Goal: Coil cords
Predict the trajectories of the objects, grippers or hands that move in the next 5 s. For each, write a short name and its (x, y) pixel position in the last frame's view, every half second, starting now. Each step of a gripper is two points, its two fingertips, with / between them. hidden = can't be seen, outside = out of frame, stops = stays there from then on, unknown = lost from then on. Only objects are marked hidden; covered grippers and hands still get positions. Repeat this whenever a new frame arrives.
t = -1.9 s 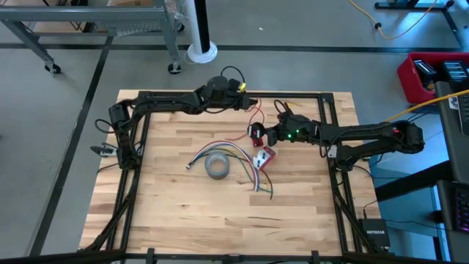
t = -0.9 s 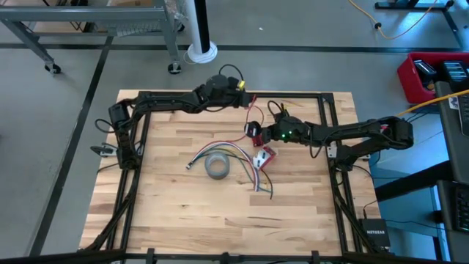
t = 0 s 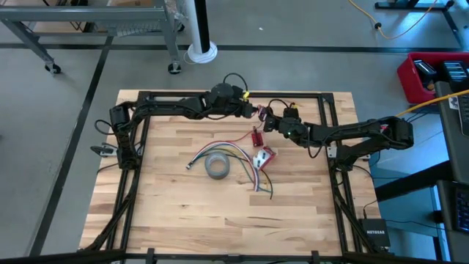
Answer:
black spool of red wire: (265, 114) (259, 113) (255, 114) (253, 114) (252, 116) (254, 118) (257, 113) (262, 122) (257, 130) (252, 131) (252, 130)
thin red wire: (251, 128) (248, 128) (246, 127) (247, 127) (248, 126) (248, 126) (247, 128) (243, 127) (243, 126) (243, 124) (245, 120)
robot's left gripper: (258, 110)/(258, 110) (261, 124)/(261, 124) (259, 125)/(259, 125) (252, 137)/(252, 137) (260, 129)/(260, 129) (257, 130)/(257, 130) (244, 132)/(244, 132) (237, 130)/(237, 130) (238, 114)/(238, 114) stops
robot's right gripper: (271, 116)/(271, 116) (263, 113)/(263, 113) (259, 116)/(260, 116) (257, 114)/(257, 114) (256, 116)/(256, 116) (255, 117)/(256, 117) (260, 115)/(261, 115) (268, 123)/(268, 123) (264, 134)/(264, 134) (258, 136)/(258, 136) (258, 134)/(258, 134)

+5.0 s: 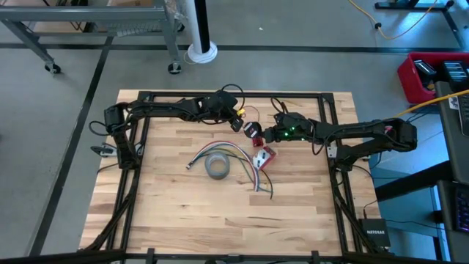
black spool of red wire: (252, 130) (252, 130) (252, 130) (254, 127) (255, 125) (255, 124) (255, 123) (255, 123) (254, 121) stops
thin red wire: (245, 120) (242, 123) (240, 126) stops
robot's left gripper: (240, 113)/(242, 115) (218, 111)/(220, 113) (225, 117)/(226, 119) (228, 134)/(229, 135) (238, 140)/(239, 141) (238, 140)/(238, 141) (237, 139)/(238, 140) (237, 135)/(239, 142) (239, 131)/(240, 138) stops
robot's right gripper: (258, 134)/(258, 134) (258, 134)/(258, 134) (258, 134)/(258, 134) (261, 133)/(261, 133) (261, 130)/(261, 130) (261, 129)/(261, 129) (260, 128)/(260, 128) (260, 128)/(260, 128) (260, 127)/(260, 127) stops

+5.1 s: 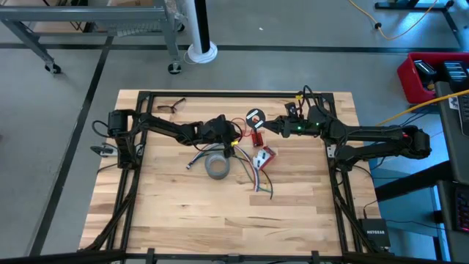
black spool of red wire: (256, 118) (255, 122) (258, 130) (260, 130) (261, 126) (263, 125) (260, 127) (257, 124) (256, 120) (256, 116) (257, 109)
thin red wire: (240, 129) (237, 129) (235, 131) (235, 131) (235, 126) (236, 118) (237, 113) (239, 111) (240, 108) (240, 105) (241, 102)
robot's left gripper: (240, 135)/(240, 136) (235, 131)/(235, 131) (231, 128)/(231, 128) (231, 120)/(231, 120) (230, 110)/(230, 110) (232, 100)/(232, 100) (234, 96)/(234, 96) (239, 95)/(239, 95) (243, 99)/(243, 99) (236, 89)/(236, 89) (242, 93)/(242, 93)
robot's right gripper: (260, 124)/(260, 123) (260, 127)/(260, 127) (264, 135)/(264, 135) (265, 137)/(265, 137) (266, 130)/(266, 130) (270, 129)/(270, 129) (267, 128)/(267, 128) (259, 127)/(259, 127) (261, 119)/(261, 119) (262, 120)/(262, 120) (261, 112)/(261, 112)

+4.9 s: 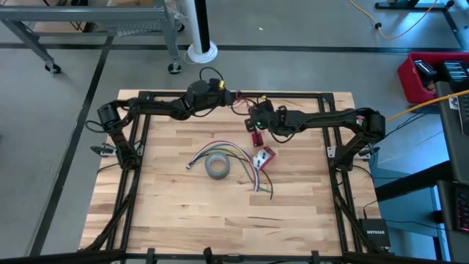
black spool of red wire: (256, 111) (260, 103) (254, 102) (256, 100) (256, 99) (252, 99) (245, 98) (240, 98) (235, 103) (232, 107) (232, 106)
thin red wire: (240, 101) (241, 103) (243, 110) (241, 112) (239, 115) (234, 120) (230, 120) (232, 116) stops
robot's left gripper: (242, 93)/(242, 93) (243, 95)/(243, 95) (249, 106)/(249, 106) (250, 111)/(250, 111) (244, 114)/(244, 114) (239, 111)/(239, 111) (235, 118)/(235, 118) (238, 112)/(238, 112) (239, 110)/(239, 110) (240, 115)/(240, 115) (234, 128)/(234, 128)
robot's right gripper: (259, 114)/(259, 114) (264, 107)/(264, 107) (259, 105)/(259, 105) (260, 105)/(260, 105) (260, 103)/(260, 103) (256, 105)/(256, 105) (249, 103)/(249, 103) (244, 103)/(245, 103) (240, 109)/(240, 109) (238, 113)/(238, 113) (238, 109)/(238, 109)

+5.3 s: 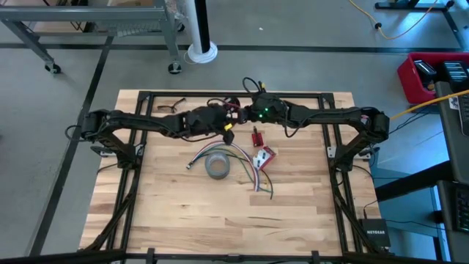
black spool of red wire: (232, 105) (231, 109) (230, 111) (230, 110) (230, 109) (229, 109) (230, 109) (233, 112) stops
thin red wire: (232, 114) (234, 113) (235, 113) (234, 115) (234, 119) (233, 122) (234, 123) (233, 123) (232, 121) (232, 121) (232, 126)
robot's left gripper: (238, 120)/(238, 120) (238, 114)/(238, 114) (240, 120)/(240, 120) (240, 124)/(240, 124) (242, 129)/(242, 129) (242, 128)/(242, 128) (244, 126)/(244, 126) (237, 129)/(237, 129) (235, 120)/(235, 120) (237, 116)/(237, 116) (236, 127)/(236, 127)
robot's right gripper: (236, 111)/(236, 111) (235, 116)/(235, 116) (234, 117)/(234, 117) (235, 114)/(235, 114) (235, 114)/(235, 114) (234, 114)/(234, 114) (234, 117)/(234, 117) (238, 117)/(238, 117) stops

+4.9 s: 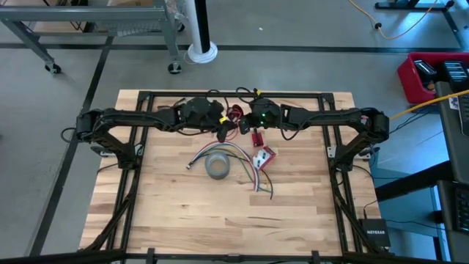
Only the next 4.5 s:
black spool of red wire: (234, 113) (234, 114) (235, 114) (235, 115) (234, 112) (233, 110) (233, 110) (239, 115) (250, 118) (251, 127)
robot's left gripper: (237, 126)/(237, 126) (236, 121)/(236, 121) (237, 121)/(237, 121) (237, 115)/(237, 115) (237, 115)/(237, 115) (238, 125)/(238, 125) (238, 118)/(238, 118) (236, 114)/(236, 114) (238, 116)/(238, 116) (243, 119)/(243, 119)
robot's right gripper: (241, 117)/(241, 117) (240, 120)/(240, 120) (241, 120)/(241, 120) (241, 120)/(241, 120) (236, 118)/(236, 118) (238, 114)/(238, 114) (238, 116)/(238, 116) (244, 119)/(244, 119) (260, 123)/(260, 123) (259, 134)/(259, 134)

